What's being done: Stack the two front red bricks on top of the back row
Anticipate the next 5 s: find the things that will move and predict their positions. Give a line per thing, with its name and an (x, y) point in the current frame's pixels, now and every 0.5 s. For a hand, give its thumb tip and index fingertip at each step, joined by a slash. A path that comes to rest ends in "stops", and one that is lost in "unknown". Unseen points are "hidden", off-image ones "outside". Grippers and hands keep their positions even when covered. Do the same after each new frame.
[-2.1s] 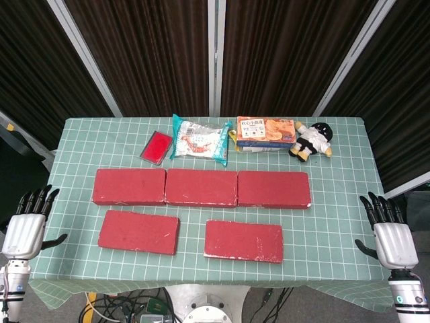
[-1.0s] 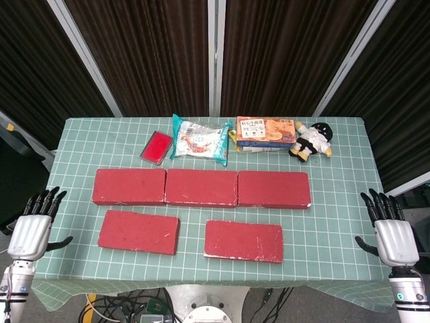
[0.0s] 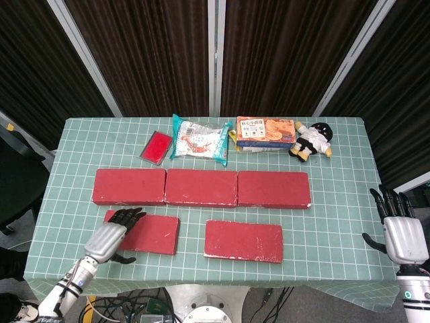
red brick: (139, 232) (139, 232) (139, 232) (139, 232) (139, 233) (139, 225) (140, 190) (146, 180) (149, 181) (153, 182) (155, 182)
left robot hand: (135, 259)/(146, 213) (152, 260)/(168, 217) (155, 254)/(171, 213) (153, 253)/(168, 212) (152, 255)/(168, 213) (153, 248)/(170, 205) (155, 211)/(169, 168) (162, 198)/(173, 157) (165, 199)/(176, 159) (168, 199)/(180, 159) (171, 200)/(183, 161)
right robot hand: (363, 234)/(371, 189) (365, 233)/(375, 188) (366, 234)/(375, 189) (366, 234)/(376, 190) (367, 234)/(377, 190) (369, 233)/(380, 189) (371, 231)/(383, 186) (375, 230)/(388, 185) (378, 228)/(394, 183) stops

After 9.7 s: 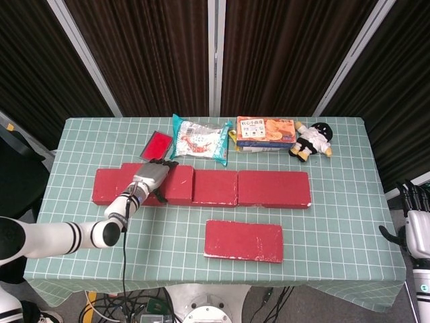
left robot hand: (167, 201)/(178, 163) (167, 201)/(178, 163) (167, 201)/(178, 163) (168, 201)/(180, 162) (168, 202)/(179, 163) (168, 201)/(179, 162) (168, 200)/(179, 161) (164, 198)/(174, 156) (130, 203)/(136, 156) (82, 224)/(79, 174) (75, 236)/(72, 187)
right robot hand: (380, 227)/(397, 182) (380, 227)/(397, 183) (380, 227)/(397, 183) (379, 227)/(397, 183) (379, 227)/(396, 183) (380, 227)/(397, 183) (381, 227)/(399, 183) (380, 226)/(398, 181) (353, 236)/(358, 188) (302, 261)/(284, 213) (278, 263)/(261, 218)

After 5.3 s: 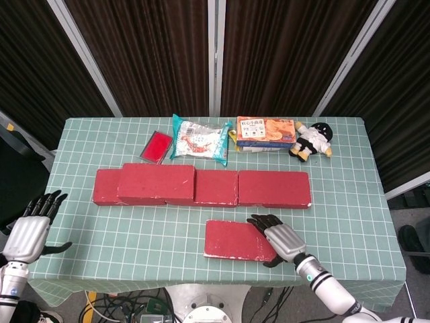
red brick with chipped edge: (244, 241) (242, 240) (242, 240) (241, 239) (241, 236) (248, 210) (246, 186) (238, 181) (232, 183) stops
left robot hand: (71, 244)/(67, 194) (69, 245)/(64, 196) (66, 245)/(60, 196) (64, 246)/(59, 197) (65, 247)/(60, 199) (68, 246)/(63, 197) stops
right robot hand: (263, 264)/(247, 220) (256, 263)/(240, 219) (253, 263)/(237, 219) (250, 261)/(236, 218) (249, 257)/(236, 214) (258, 232)/(242, 188) (257, 206)/(239, 164) (248, 199)/(231, 160) (243, 200)/(225, 161) stops

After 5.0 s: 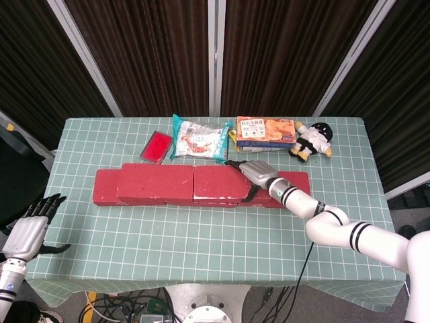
right robot hand: (242, 201)/(224, 163) (241, 201)/(223, 163) (241, 201)/(223, 163) (240, 201)/(222, 164) (238, 201)/(221, 163) (237, 201)/(220, 162) (236, 200)/(219, 162) (235, 200)/(218, 163) (235, 201)/(218, 163) stops

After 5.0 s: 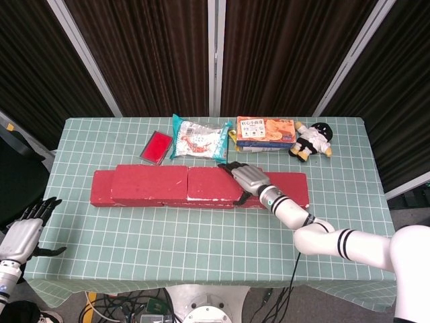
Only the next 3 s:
left robot hand: (66, 248)/(61, 201) (65, 248)/(60, 201) (65, 248)/(60, 201) (65, 248)/(60, 201) (65, 247)/(60, 199) (66, 243)/(60, 195) (68, 240)/(61, 192)
right robot hand: (233, 203)/(218, 166) (232, 203)/(217, 166) (231, 204)/(216, 166) (232, 206)/(215, 166) (234, 204)/(217, 164) (269, 204)/(256, 160) (315, 207)/(308, 160)

